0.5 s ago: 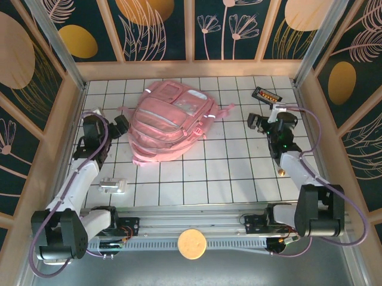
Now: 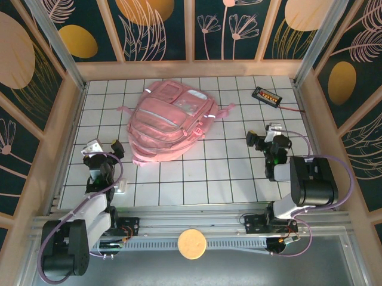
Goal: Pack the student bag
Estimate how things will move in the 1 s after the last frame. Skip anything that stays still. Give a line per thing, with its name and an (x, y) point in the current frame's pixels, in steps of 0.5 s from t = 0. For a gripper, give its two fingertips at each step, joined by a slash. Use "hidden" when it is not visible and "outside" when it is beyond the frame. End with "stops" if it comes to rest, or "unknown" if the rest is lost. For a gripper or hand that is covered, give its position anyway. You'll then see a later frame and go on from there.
robot's left gripper: (94, 151)/(113, 141) (94, 143)/(114, 135) (98, 136)/(119, 131)

